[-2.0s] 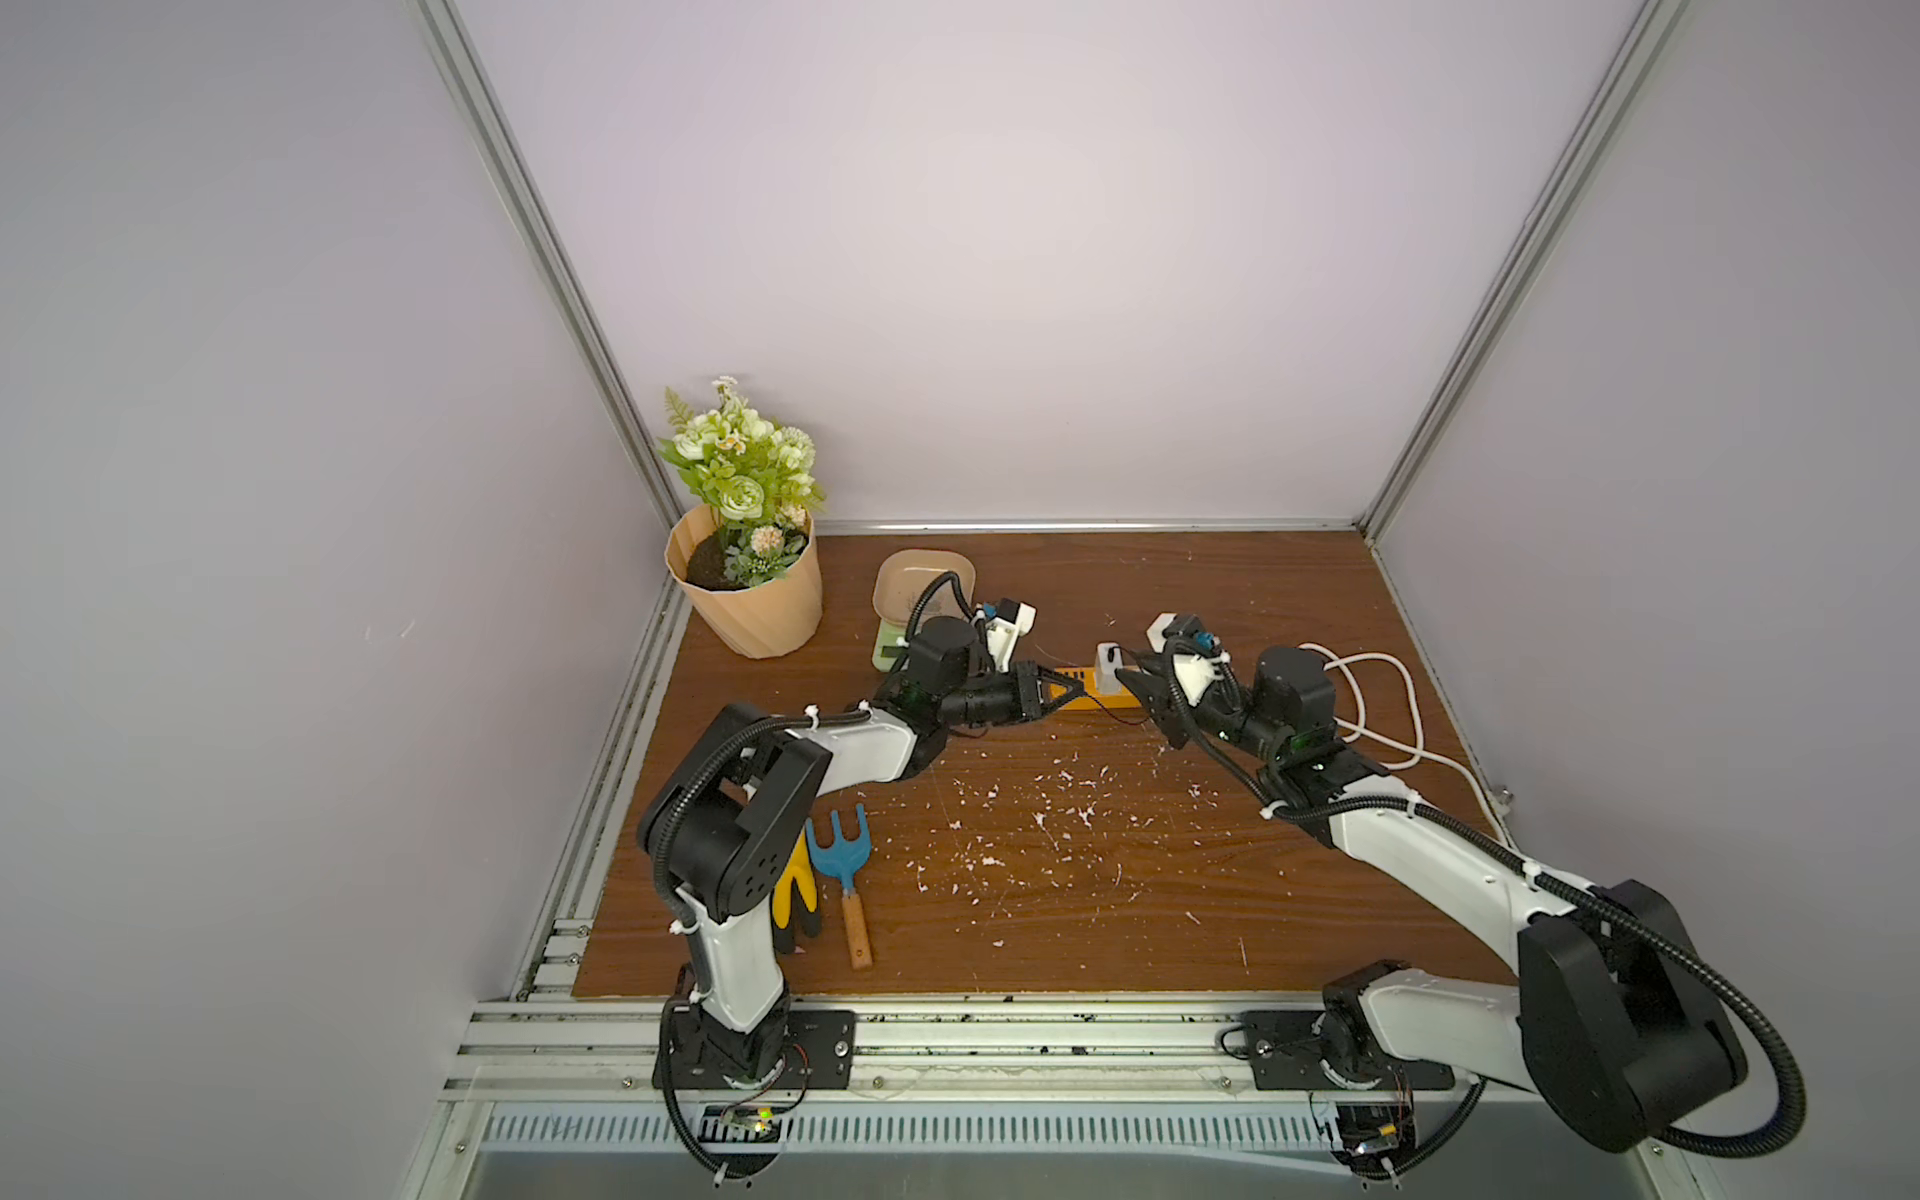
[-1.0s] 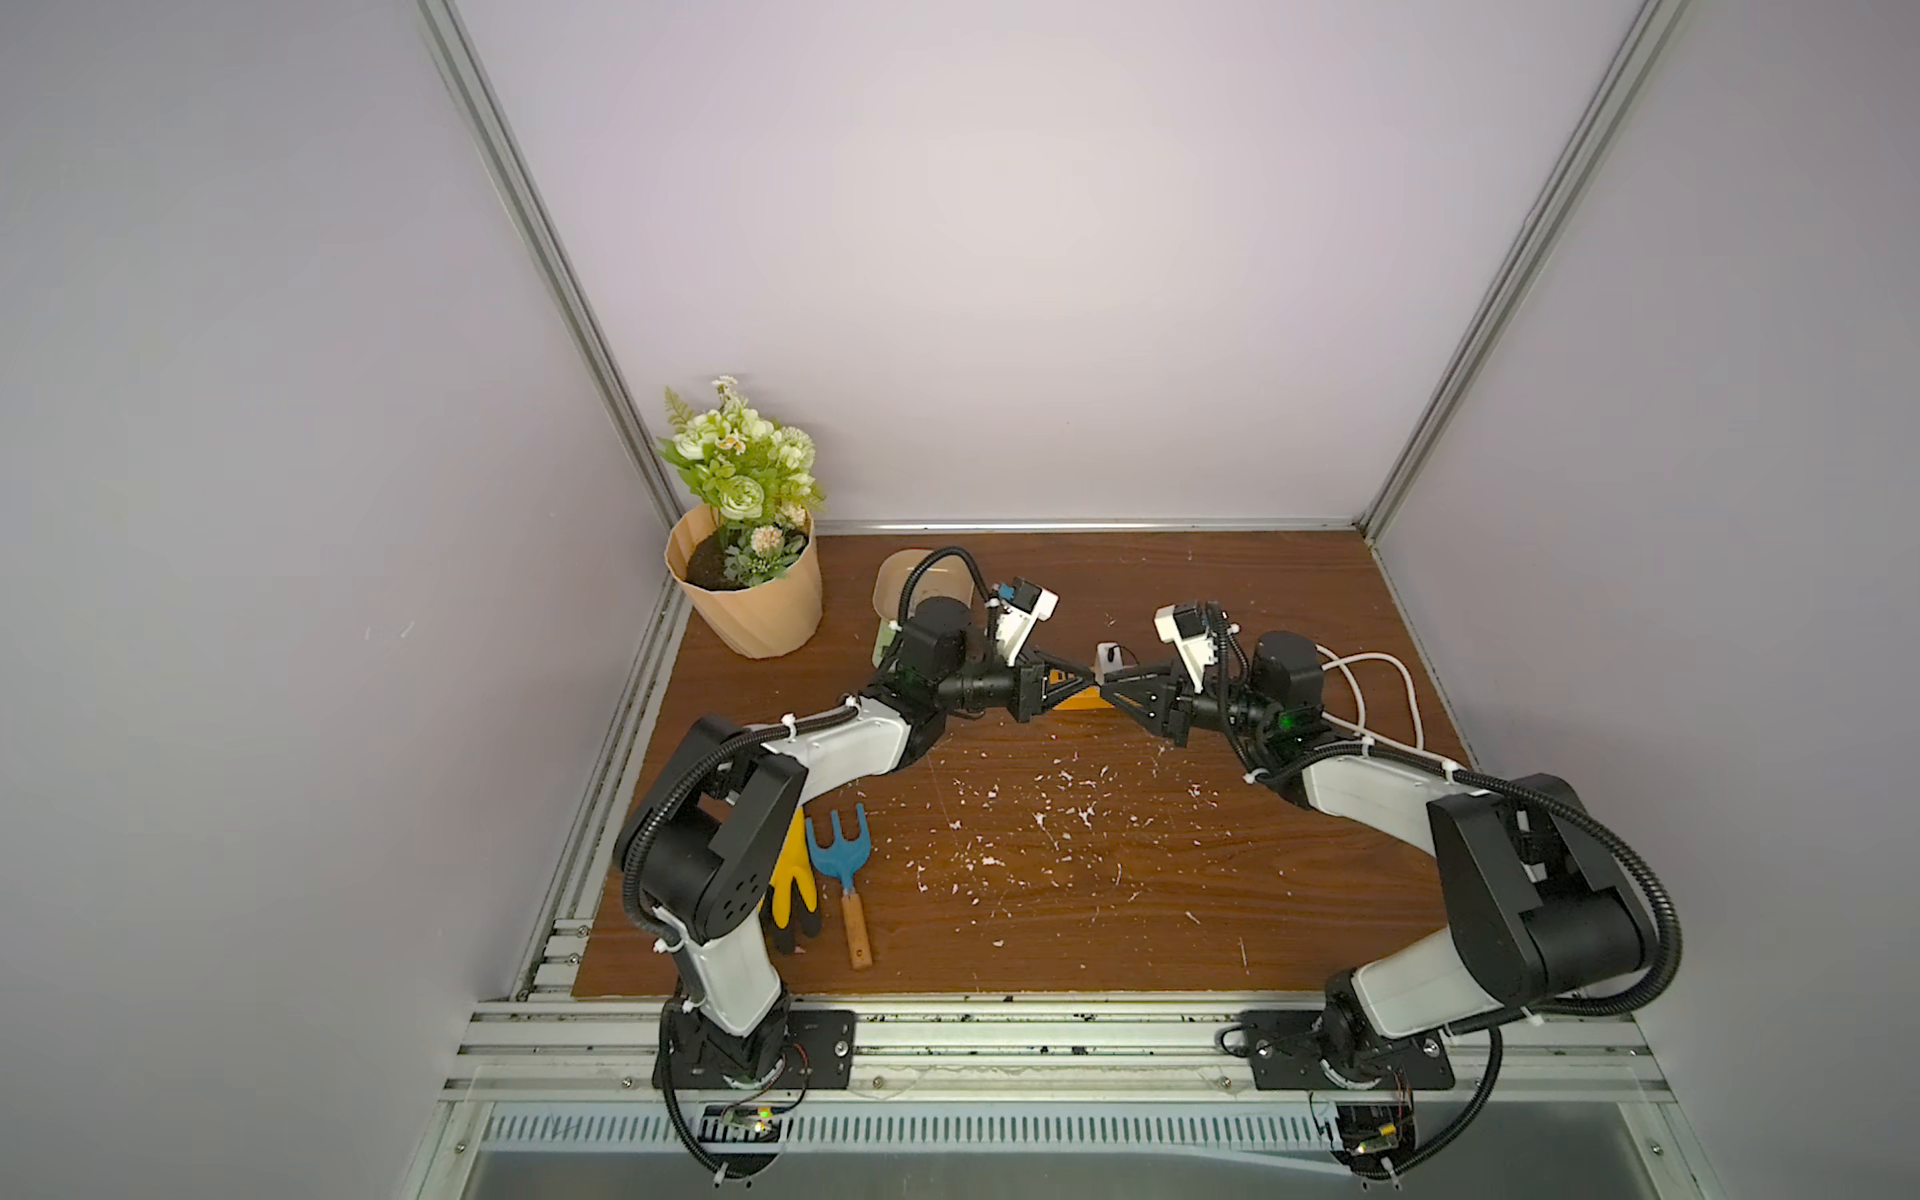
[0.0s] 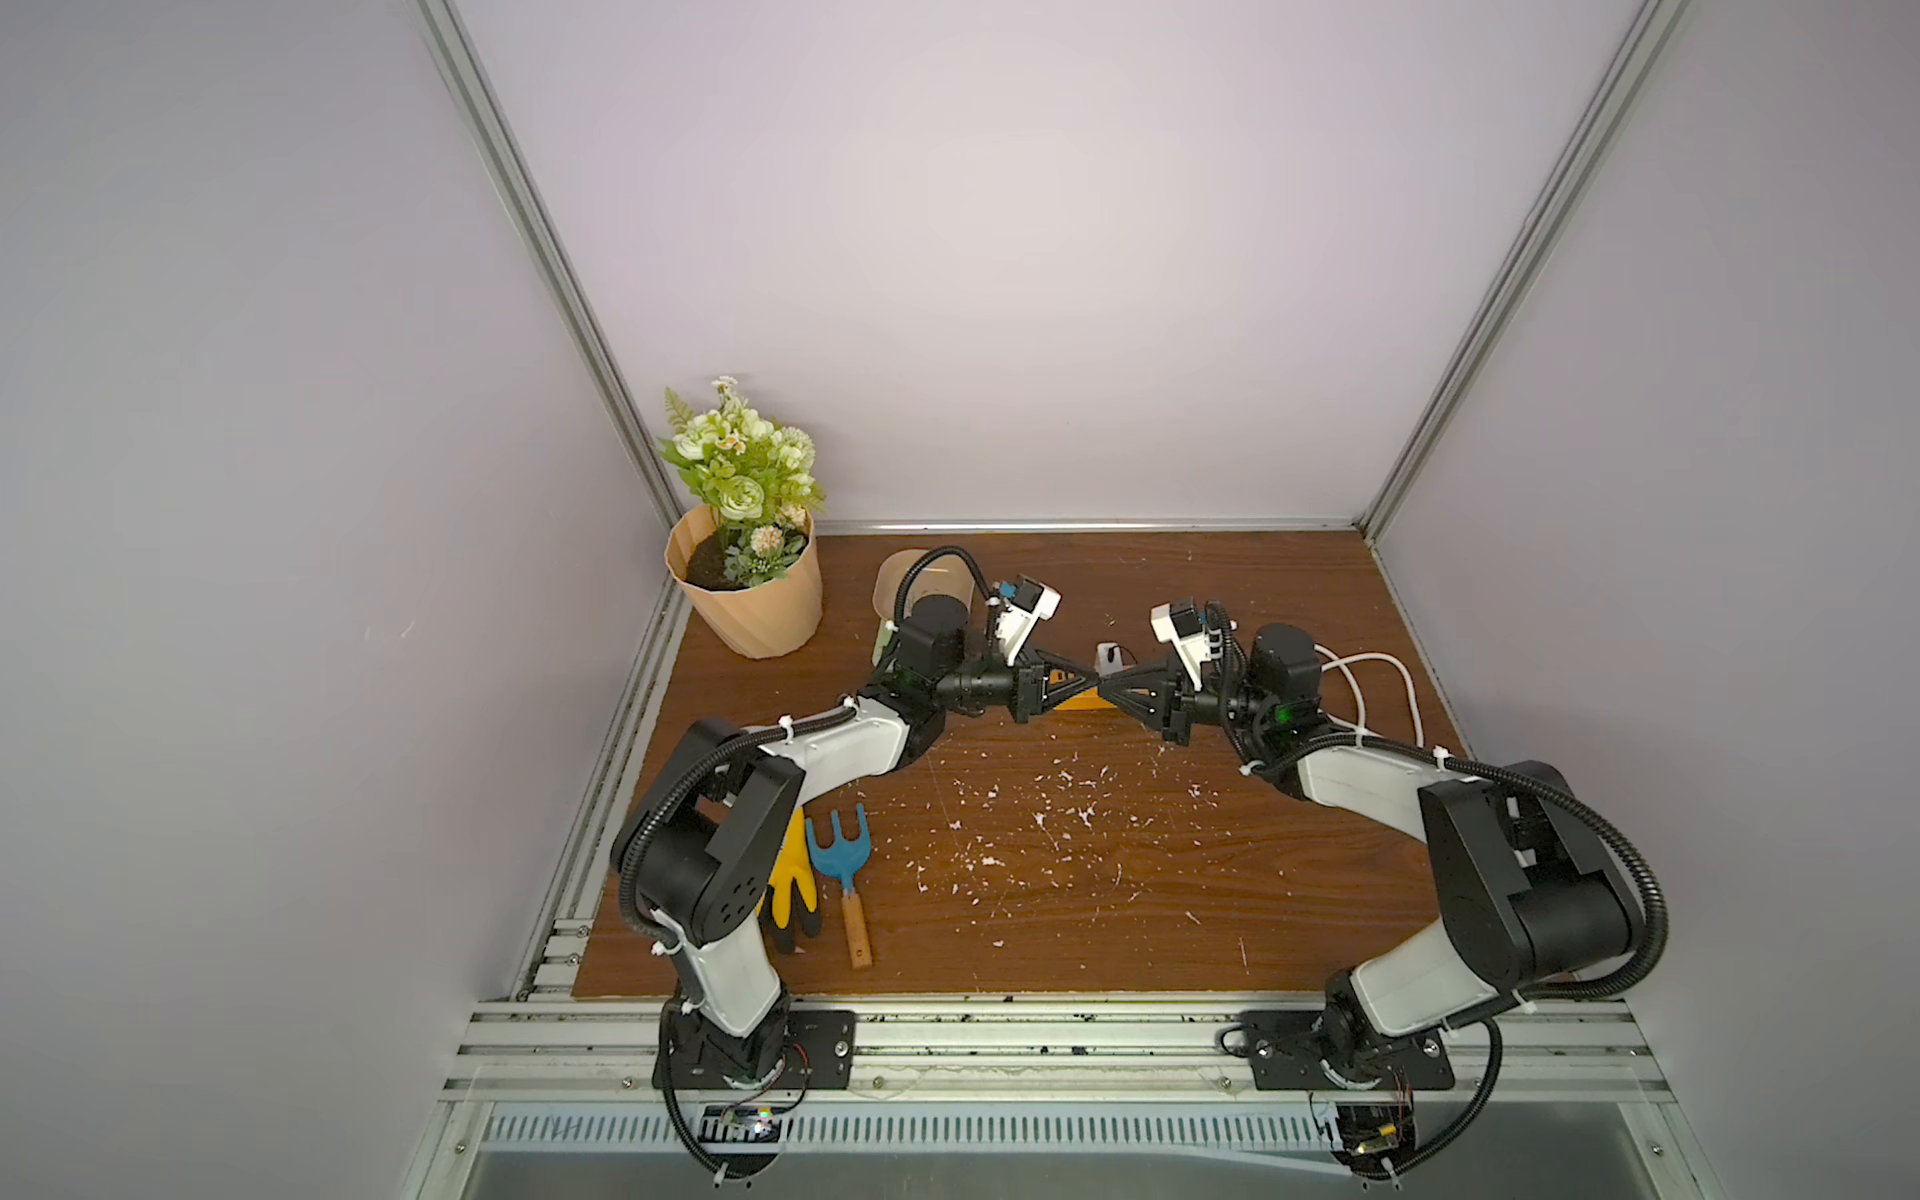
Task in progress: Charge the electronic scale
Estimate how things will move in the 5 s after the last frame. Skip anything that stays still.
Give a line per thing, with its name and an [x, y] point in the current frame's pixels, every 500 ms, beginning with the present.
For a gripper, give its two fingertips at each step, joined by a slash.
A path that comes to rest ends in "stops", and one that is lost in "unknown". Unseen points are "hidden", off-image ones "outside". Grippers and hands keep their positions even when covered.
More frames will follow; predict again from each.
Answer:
green electronic scale with beige tray: [924, 612] [924, 612] [924, 612] [924, 612] [924, 612] [924, 612] [936, 603] [948, 648] [966, 663] [981, 657] [987, 660]
robot's left gripper: [1095, 679]/[1097, 681] [1096, 678]/[1098, 680] [1092, 675]/[1103, 689] [954, 583]/[988, 585] [868, 593]/[907, 586] [867, 586]/[899, 581] [895, 576]/[897, 575] [905, 613]/[906, 613] [919, 628]/[920, 628] [936, 623]/[937, 623] [941, 624]/[942, 624]
robot's right gripper: [1100, 691]/[1100, 686] [1099, 689]/[1100, 687] [1099, 688]/[1099, 687] [1095, 680]/[1095, 680] [1089, 703]/[1090, 703] [1081, 709]/[1081, 709] [1081, 703]/[1081, 703] [1087, 706]/[1087, 706] [1066, 726]/[1066, 725] stops

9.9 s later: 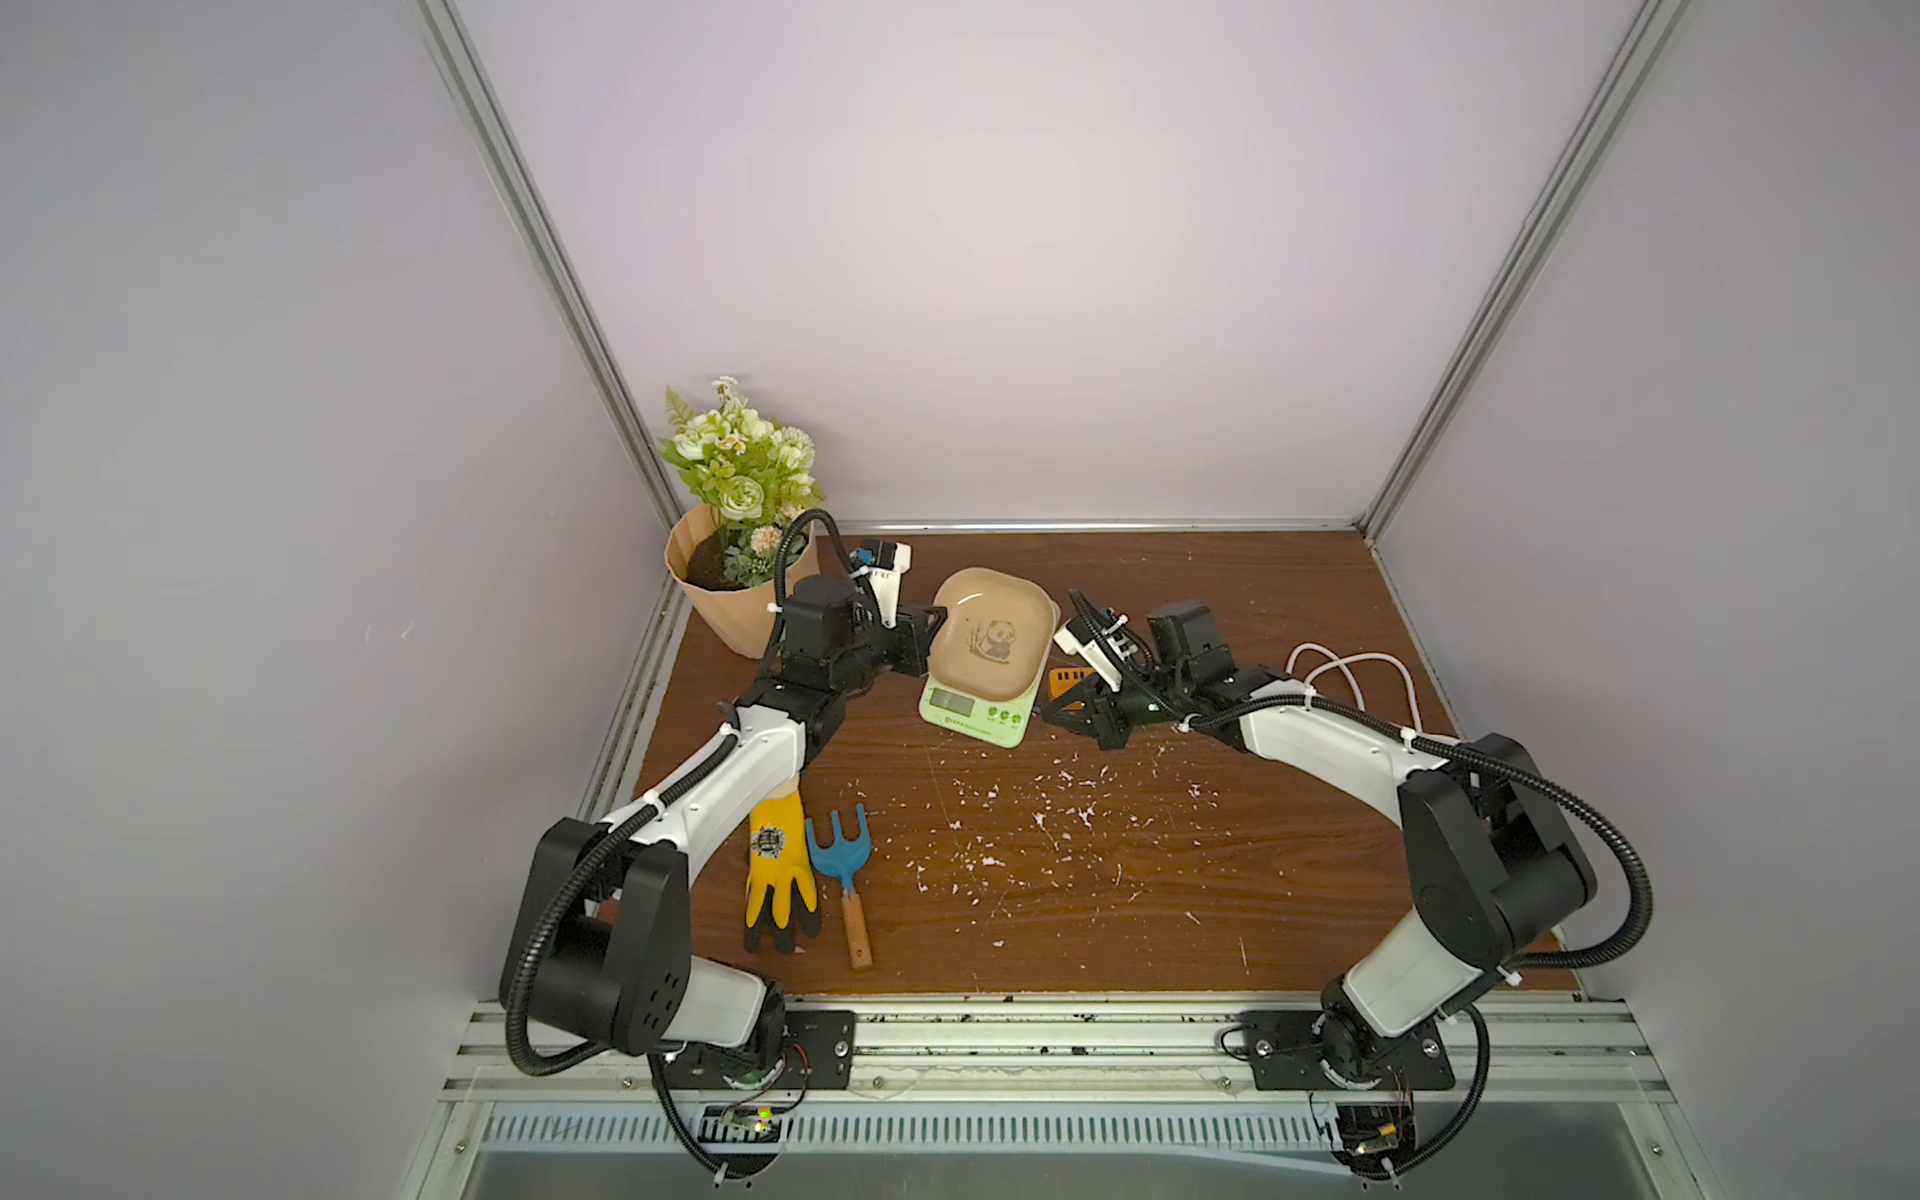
green electronic scale with beige tray: [990, 654] [992, 665] [996, 681] [990, 687] [993, 694] stops
robot's left gripper: [947, 612]/[948, 612] [948, 616]/[950, 616] [954, 639]/[955, 639] [943, 664]/[944, 664] [956, 669]/[958, 668] [952, 673]/[955, 672] [942, 657]/[962, 650] [866, 604]/[925, 591] [756, 660]/[833, 639] [725, 707]/[799, 684] [718, 715]/[792, 697]
robot's right gripper: [1044, 715]/[1044, 715] [1042, 716]/[1045, 711] [1038, 714]/[1049, 697] [1054, 700]/[1066, 684] [1072, 681]/[1085, 668] [1084, 679]/[1097, 668] [1111, 669]/[1126, 658] [1195, 640]/[1240, 635] [1281, 660]/[1358, 677] [1321, 712]/[1399, 741] [1286, 695]/[1361, 710]

